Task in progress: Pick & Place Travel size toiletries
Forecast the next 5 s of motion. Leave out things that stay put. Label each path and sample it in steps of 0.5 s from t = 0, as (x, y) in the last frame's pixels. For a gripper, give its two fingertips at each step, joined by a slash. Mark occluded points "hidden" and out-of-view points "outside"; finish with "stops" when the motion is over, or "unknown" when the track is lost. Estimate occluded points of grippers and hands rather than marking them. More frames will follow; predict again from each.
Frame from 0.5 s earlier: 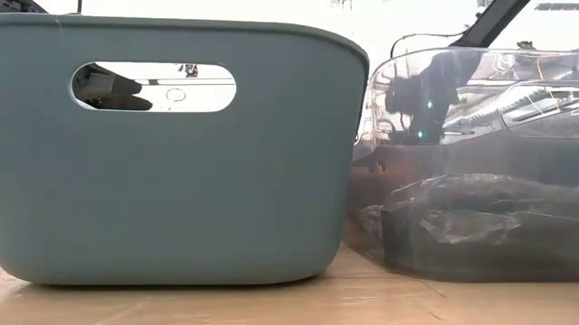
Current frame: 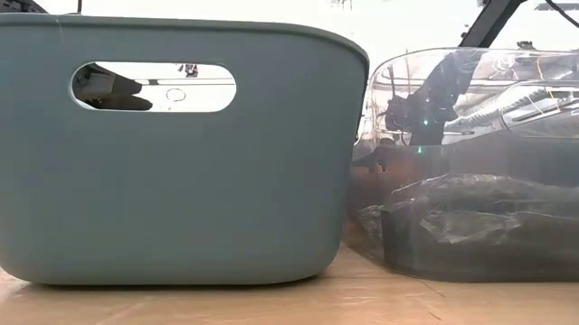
plastic-wrapped black toiletry case: hidden hidden hidden hidden hidden (451, 52) (444, 97) (431, 172) (423, 217) stops
right gripper: (407, 196)/(429, 198) (408, 184)/(428, 186) (408, 173)/(426, 174) (412, 153)/(429, 154) (429, 98)/(450, 96) (445, 43)/(470, 38) (454, 24)/(487, 15) (459, 29)/(500, 15) (467, 27)/(518, 12) (470, 26)/(515, 18) (446, 50)/(455, 62)

